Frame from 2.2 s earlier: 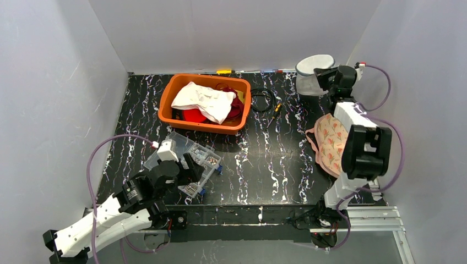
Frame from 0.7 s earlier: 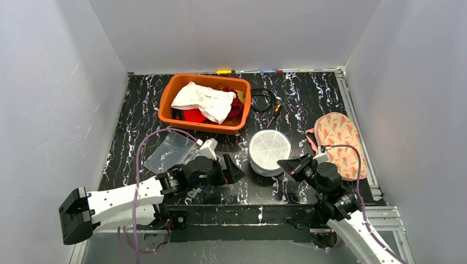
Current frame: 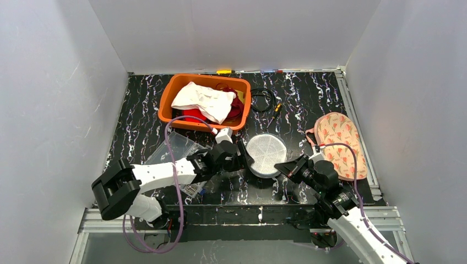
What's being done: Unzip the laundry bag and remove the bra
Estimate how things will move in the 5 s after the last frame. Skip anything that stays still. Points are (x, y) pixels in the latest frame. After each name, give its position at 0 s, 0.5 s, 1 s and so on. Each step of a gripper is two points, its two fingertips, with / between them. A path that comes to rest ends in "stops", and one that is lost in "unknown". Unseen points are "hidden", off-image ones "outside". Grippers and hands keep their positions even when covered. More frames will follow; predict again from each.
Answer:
white mesh laundry bag: (266, 156) (260, 155) (249, 173) (249, 190) (250, 183) (249, 175) (250, 170) (250, 170) (250, 169) (244, 165) (239, 161)
robot's left gripper: (240, 163)/(253, 160) (245, 156)/(246, 156) (236, 175)/(236, 176) (238, 182)/(238, 182) (238, 173)/(243, 176) (221, 179)/(234, 179) (228, 177)/(237, 173) (235, 176)/(238, 174) (237, 171)/(238, 170) (229, 164)/(230, 163) (231, 162)/(232, 161)
robot's right gripper: (276, 166)/(276, 166) (275, 157)/(286, 162) (264, 158)/(277, 156) (261, 175)/(268, 172) (262, 177)/(262, 177) (262, 168)/(262, 168) (262, 164)/(262, 164) (262, 166)/(262, 166) (262, 156)/(273, 159) (265, 156)/(278, 155) (250, 162)/(264, 155)

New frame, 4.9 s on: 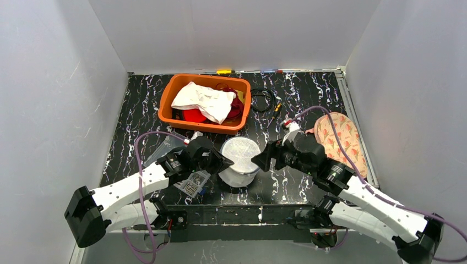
robot's right gripper: (252, 158)/(266, 153) (248, 173)/(260, 165) (245, 180)/(256, 172) (243, 173)/(252, 169) (240, 172)/(248, 169) (239, 171)/(249, 167) (243, 169)/(251, 165) (245, 166)/(251, 164) (247, 166)/(252, 165) (249, 165)/(250, 165) (253, 166)/(253, 166)

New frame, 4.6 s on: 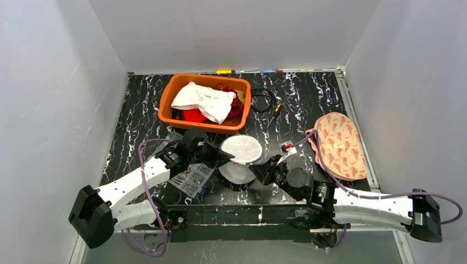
white mesh laundry bag: (240, 159) (241, 160) (252, 158) (255, 157) (251, 157) (250, 157) (250, 158) (251, 159) stops
robot's left gripper: (234, 158)/(234, 157) (234, 158)/(234, 157) (244, 157)/(245, 156) (242, 156)/(257, 149) (225, 174)/(239, 165) (233, 168)/(241, 162) (236, 163)/(239, 161) (237, 162)/(237, 161) (240, 161)/(241, 161) (246, 161)/(247, 161) (225, 167)/(241, 164)
robot's right gripper: (250, 165)/(251, 165) (254, 167)/(254, 167) (262, 169)/(262, 169) (261, 173)/(261, 173) (249, 175)/(249, 175) (242, 174)/(242, 174) (242, 174)/(242, 174) (251, 176)/(251, 176) (263, 175)/(263, 175) (257, 182)/(257, 182) (249, 180)/(249, 180)

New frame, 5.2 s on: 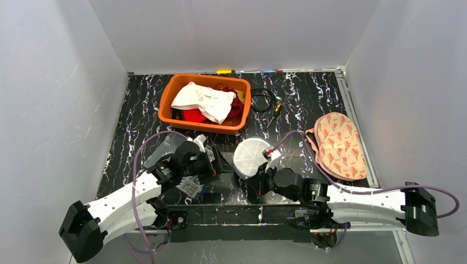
white mesh laundry bag: (253, 159) (252, 160) (251, 160) (250, 161) (248, 160) (247, 160) (245, 162) (244, 165) (245, 165) (253, 162) (250, 160)
robot's left gripper: (220, 178)/(235, 169) (232, 171)/(240, 166) (237, 166)/(237, 165) (234, 163)/(235, 163) (233, 162)/(238, 160) (219, 177)/(233, 170) (225, 174)/(237, 167) (235, 169)/(236, 169) (236, 167)/(237, 167) (245, 161)/(248, 160) (224, 172)/(239, 167)
robot's right gripper: (246, 180)/(246, 180) (243, 179)/(243, 179) (245, 179)/(245, 179) (260, 175)/(260, 175) (260, 176)/(260, 176) (245, 180)/(245, 180) (237, 183)/(237, 183) (238, 181)/(238, 181) (254, 177)/(254, 177) (264, 178)/(264, 178) (252, 181)/(252, 181)

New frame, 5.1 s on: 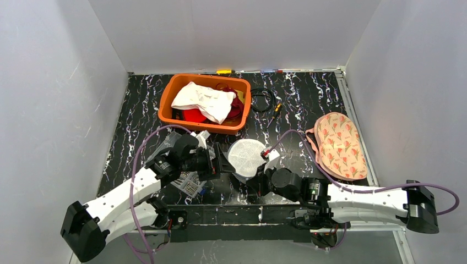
white mesh laundry bag: (247, 160) (247, 162) (247, 166) (249, 164) (255, 162) (254, 162) (252, 163) (250, 166) (248, 165) (252, 162) (257, 163)
robot's left gripper: (221, 177)/(235, 170) (226, 176)/(236, 170) (235, 169)/(236, 169) (237, 165)/(238, 164) (239, 164)/(245, 162) (223, 174)/(237, 167) (231, 175)/(242, 168) (240, 168)/(241, 168) (238, 163)/(239, 163) (245, 163)/(246, 162) (229, 167)/(244, 163)
robot's right gripper: (247, 181)/(247, 181) (238, 181)/(238, 181) (240, 181)/(240, 181) (260, 176)/(260, 176) (261, 178)/(261, 178) (251, 179)/(251, 179) (243, 180)/(243, 180) (244, 179)/(244, 179) (257, 175)/(257, 175) (267, 176)/(267, 176) (257, 179)/(257, 179)

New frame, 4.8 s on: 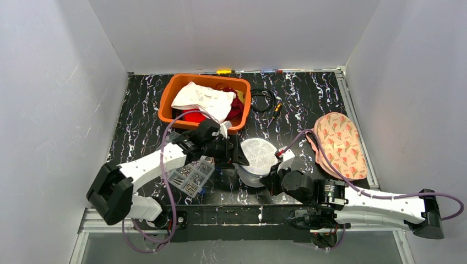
robot's left gripper: (235, 168)/(249, 164) (225, 176)/(240, 168) (237, 165)/(249, 159) (244, 164)/(245, 164) (245, 163)/(246, 163) (235, 171)/(248, 163) (240, 175)/(252, 168) (244, 168)/(245, 167) (242, 166)/(243, 165) (239, 166)/(240, 166) (239, 158)/(239, 157)
robot's right gripper: (261, 179)/(261, 179) (249, 178)/(249, 178) (249, 177)/(249, 177) (250, 176)/(250, 176) (261, 175)/(261, 175) (260, 174)/(260, 174) (251, 176)/(251, 176) (255, 176)/(255, 176) (261, 176)/(261, 176) (252, 175)/(264, 173) (254, 171)/(265, 176)

